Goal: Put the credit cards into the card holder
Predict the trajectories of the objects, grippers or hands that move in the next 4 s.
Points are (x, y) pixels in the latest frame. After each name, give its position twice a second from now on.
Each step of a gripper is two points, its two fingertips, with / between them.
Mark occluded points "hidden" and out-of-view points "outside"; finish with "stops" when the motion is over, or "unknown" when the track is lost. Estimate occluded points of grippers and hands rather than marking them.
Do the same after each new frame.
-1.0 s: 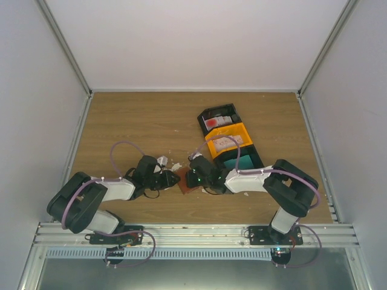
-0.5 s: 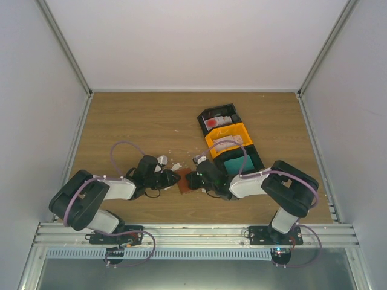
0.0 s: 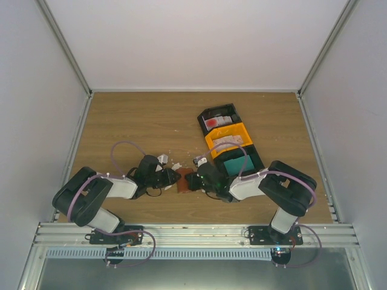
robot's left gripper: (177, 178)/(181, 176) (178, 177)/(182, 176) (179, 177)/(182, 176) (175, 181)/(182, 179) (172, 186)/(179, 184) (178, 194)/(181, 193) (171, 182)/(181, 181) (129, 144)/(150, 146) (101, 148)/(125, 150)
robot's right gripper: (186, 179)/(186, 179) (184, 182)/(184, 182) (183, 183)/(183, 183) (183, 184)/(187, 183) (190, 177)/(202, 174) (193, 192)/(201, 190) (198, 183)/(210, 180) (232, 153)/(258, 154) (263, 146)/(289, 151)

